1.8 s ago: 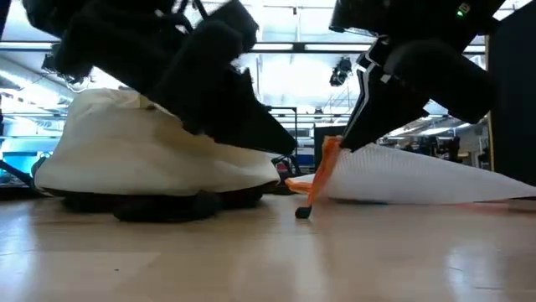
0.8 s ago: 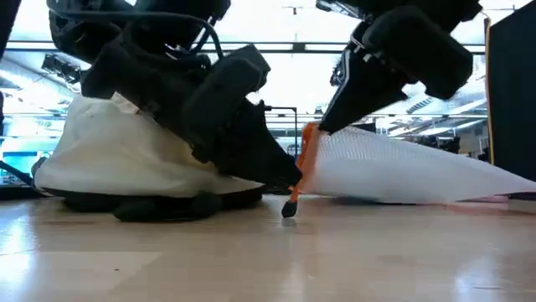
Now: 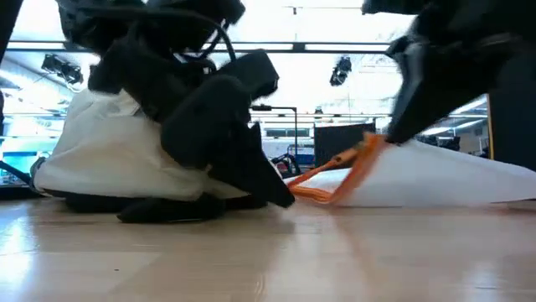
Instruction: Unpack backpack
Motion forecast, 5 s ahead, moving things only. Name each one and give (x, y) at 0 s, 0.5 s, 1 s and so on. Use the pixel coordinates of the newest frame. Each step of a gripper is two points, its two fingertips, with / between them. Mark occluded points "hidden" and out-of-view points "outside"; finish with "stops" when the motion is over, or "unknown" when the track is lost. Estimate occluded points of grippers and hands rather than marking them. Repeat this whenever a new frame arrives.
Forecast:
white mesh pouch with orange zipper: (412, 174) (406, 189) (406, 190) (406, 190) (406, 191) (406, 186) (406, 172) (404, 164) (404, 159) (404, 153) (404, 151)
left gripper: (288, 206)/(294, 200) (284, 160)/(289, 155) (287, 124)/(292, 119) (276, 98)/(281, 94) (265, 147)/(271, 141) (259, 165)/(269, 157) (262, 172)/(276, 160) (278, 210)/(285, 183) (283, 210)/(288, 196) (271, 214)/(282, 204) (277, 208)/(288, 199)
right gripper: (395, 144)/(387, 140) outside (414, 130)/(403, 115) (367, 157)/(352, 130) (342, 217)/(331, 184) (326, 198)/(320, 187) (330, 168)/(322, 163) (326, 149)/(317, 145) (323, 141)/(315, 137) (323, 128)/(314, 124) (321, 124)/(313, 119)

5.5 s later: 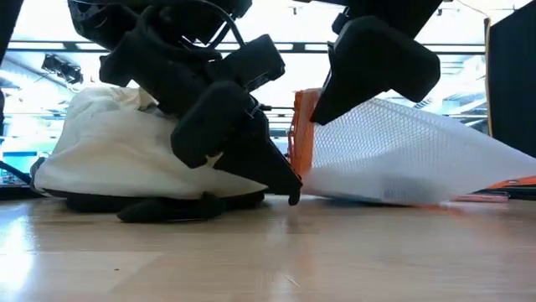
white mesh pouch with orange zipper: (404, 151) (404, 151) (419, 153) (415, 182) (412, 176) (409, 172) (406, 174) (413, 144) (421, 99) (415, 105) (413, 135)
white and blue pill organizer box: hidden hidden hidden hidden hidden hidden hidden hidden (357, 150) (350, 128) (374, 155)
left gripper: (296, 195)/(301, 185) (299, 214)/(307, 206) (281, 194)/(286, 190) (260, 168)/(270, 162) (283, 129)/(291, 122) (301, 98)/(307, 92) (297, 104)/(303, 97) (284, 113)/(291, 107) (240, 122)/(249, 118) (172, 126)/(183, 122) (170, 131)/(189, 129)
right gripper: (319, 124)/(311, 120) (318, 124)/(310, 120) (374, 120)/(366, 116) (511, 159)/(501, 134) (409, 135)/(393, 113) (313, 127)/(301, 105) (274, 162)/(280, 141) (283, 159)/(278, 152) outside outside outside

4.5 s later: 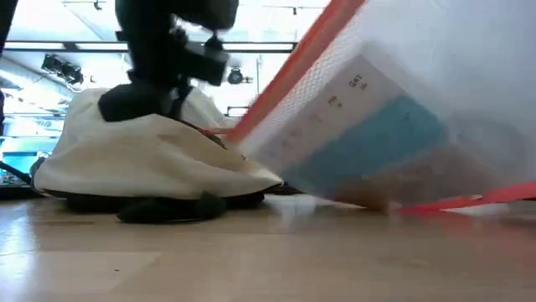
white mesh pouch with orange zipper: (415, 105) (413, 135) (411, 164) (415, 176) (423, 175) (426, 174) (425, 174) (425, 174) (423, 174) (423, 174) (413, 176)
cream backpack with black straps: (157, 151) (159, 153) (160, 154) (158, 155) (153, 154) (151, 154) (152, 148) (150, 144) (142, 152) stops
purple snack packet: hidden hidden (345, 169) (353, 170) (366, 170) (374, 170) stops
white and blue pill organizer box: (350, 128) (374, 155) (399, 183) (415, 195) (425, 196) (431, 197) (431, 197) (429, 197) (427, 197) (427, 197) (414, 197)
left gripper: (172, 126)/(183, 122) (170, 131)/(189, 129) (168, 136)/(194, 136) (168, 113)/(192, 112) (169, 69)/(183, 68) (155, 85)/(181, 77) (132, 126)/(169, 111) (132, 97)/(144, 82) outside (323, 120)/(333, 95) (316, 186)/(316, 156)

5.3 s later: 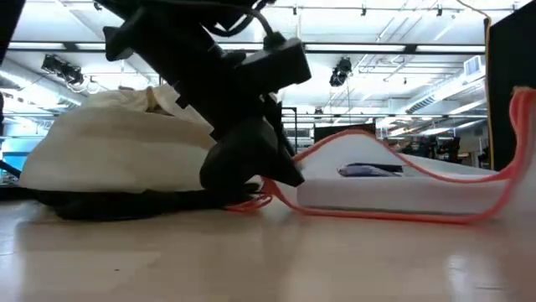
white mesh pouch with orange zipper: (402, 174) (398, 189) (406, 169) (406, 160) stops
purple snack packet: (368, 172) hidden (381, 165) (396, 164) (401, 166) (403, 167) (409, 163) (420, 155) (461, 75) hidden hidden
white and blue pill organizer box: (400, 195) (406, 198) (424, 194) (431, 192) stops
left gripper: (300, 185)/(297, 164) (286, 205)/(291, 200) (329, 140)/(337, 132) (351, 120)/(360, 111) (354, 121)/(364, 110) (357, 120)/(366, 109) (358, 121)/(367, 110) (358, 122)/(367, 111) (353, 127)/(363, 117) (352, 128)/(361, 117) (348, 131)/(357, 121)
right gripper: outside (513, 113)/(498, 96) (463, 79)/(454, 74) (453, 63)/(445, 55) (414, 128)/(402, 116) (394, 166)/(384, 156) (413, 165)/(403, 157) (448, 149)/(436, 142) outside outside outside

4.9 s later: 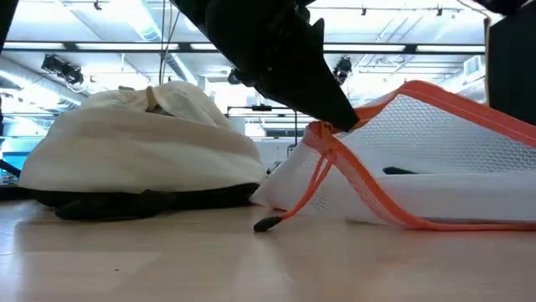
left gripper: (348, 131)/(358, 121) (346, 133)/(356, 124) (345, 134)/(355, 125) (346, 133)/(356, 124) (345, 136)/(355, 126) (343, 138)/(353, 128) (342, 140)/(352, 130) (342, 141)/(352, 131) stops
right gripper: outside outside outside outside outside outside outside outside (534, 197)/(475, 157) (528, 200)/(459, 159) (492, 193)/(449, 154)

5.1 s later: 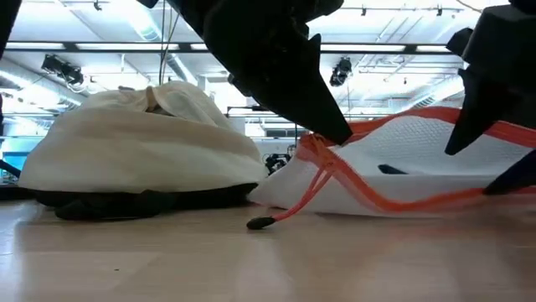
white mesh pouch with orange zipper: (402, 164) (402, 165) (402, 168) (402, 166) (401, 164) (399, 166) (395, 165) (393, 162) (392, 162) (392, 163) (393, 157)
cream backpack with black straps: (142, 152) (142, 152) (142, 152) (142, 152) (142, 151) (142, 148) (138, 140) (135, 137) stops
white and blue pill organizer box: (427, 191) (427, 195) (427, 195) (427, 196) (426, 196) (420, 193) (411, 186) (397, 173) (394, 169) (394, 165) (416, 129)
left gripper: (343, 144)/(353, 134) (343, 144)/(353, 134) (343, 139)/(353, 129) (310, 107)/(319, 100) (300, 110)/(308, 102) (281, 172)/(298, 159) (283, 174)/(302, 159) (281, 174)/(300, 159) (280, 174)/(300, 159) (279, 174)/(299, 159) (274, 174)/(293, 159)
right gripper: (485, 192)/(447, 154) (461, 179)/(425, 148) (448, 210)/(417, 175) (452, 211)/(419, 174) (440, 207)/(410, 165) (415, 212)/(388, 172) (397, 207)/(374, 165) (372, 196)/(356, 158) (370, 189)/(358, 151) (375, 180)/(365, 145) (396, 159)/(386, 108)

